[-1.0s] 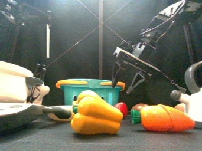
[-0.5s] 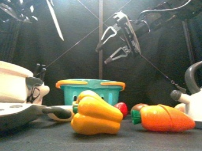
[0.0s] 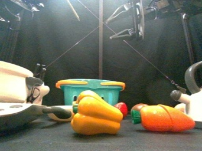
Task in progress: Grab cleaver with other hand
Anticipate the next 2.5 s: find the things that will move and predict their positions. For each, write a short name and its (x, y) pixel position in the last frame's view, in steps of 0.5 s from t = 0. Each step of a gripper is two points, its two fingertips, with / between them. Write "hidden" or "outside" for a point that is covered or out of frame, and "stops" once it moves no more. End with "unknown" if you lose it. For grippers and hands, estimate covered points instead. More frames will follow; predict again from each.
white toy cleaver: (69, 3) (88, 1) (103, 1) (108, 1) (109, 3) (105, 6)
right gripper: (105, 23)/(110, 38) (105, 10)/(106, 27) (113, 2)/(111, 19) (113, 1)/(108, 17) (113, 3)/(112, 6) (113, 9)/(112, 11)

